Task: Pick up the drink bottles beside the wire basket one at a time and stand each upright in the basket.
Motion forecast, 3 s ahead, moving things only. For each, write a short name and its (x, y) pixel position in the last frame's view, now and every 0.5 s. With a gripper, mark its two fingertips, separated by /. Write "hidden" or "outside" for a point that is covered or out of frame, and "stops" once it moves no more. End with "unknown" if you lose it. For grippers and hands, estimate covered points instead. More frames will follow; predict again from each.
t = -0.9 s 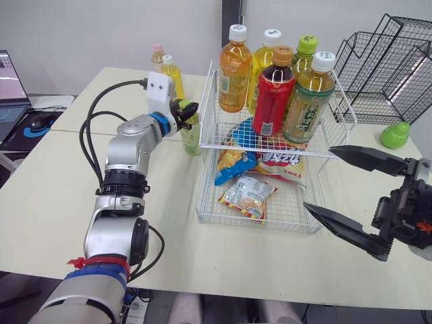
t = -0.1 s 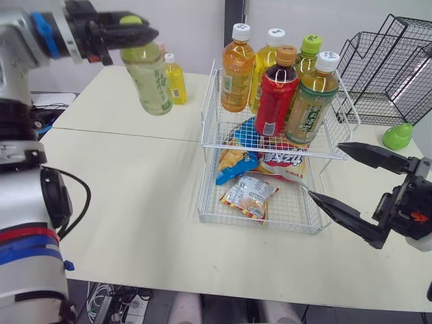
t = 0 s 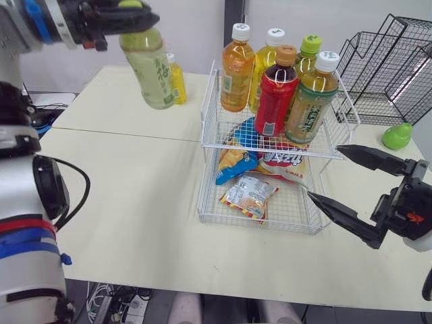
pale green tea bottle with green cap: (147, 59) (206, 58) (235, 73) (238, 86) stops
left gripper: (160, 18)/(150, 7) (230, 19)/(223, 8) (263, 38)/(255, 28) (254, 55)/(243, 36) (220, 78)/(200, 60) (175, 114)/(145, 102) (130, 149)/(89, 145)
right gripper: (336, 148)/(307, 192) (333, 150)/(304, 194) (341, 144)/(309, 189) (346, 140)/(314, 186) (359, 138)/(326, 177) (380, 133)/(346, 162) (401, 128)/(365, 146)

